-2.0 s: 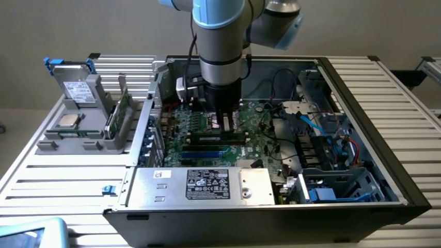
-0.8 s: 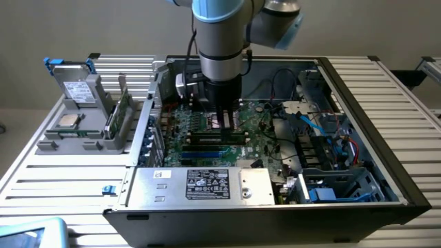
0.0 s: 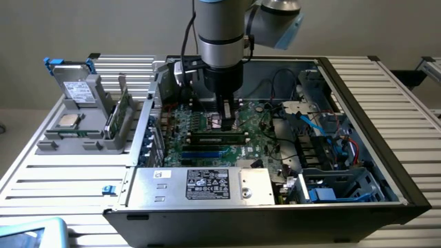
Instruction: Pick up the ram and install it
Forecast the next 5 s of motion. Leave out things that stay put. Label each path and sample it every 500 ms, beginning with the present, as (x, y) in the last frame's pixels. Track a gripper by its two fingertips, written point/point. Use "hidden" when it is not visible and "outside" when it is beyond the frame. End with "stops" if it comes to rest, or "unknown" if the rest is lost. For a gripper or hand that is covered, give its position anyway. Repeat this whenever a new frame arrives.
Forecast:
gripper: (225, 126)/(226, 130) (225, 126)/(226, 130) (225, 126)/(226, 130) (225, 126)/(226, 130) (225, 128)/(225, 128) (227, 128)/(227, 128) (228, 129)/(228, 129) (230, 131)/(230, 131) (229, 133)/(229, 133) stops

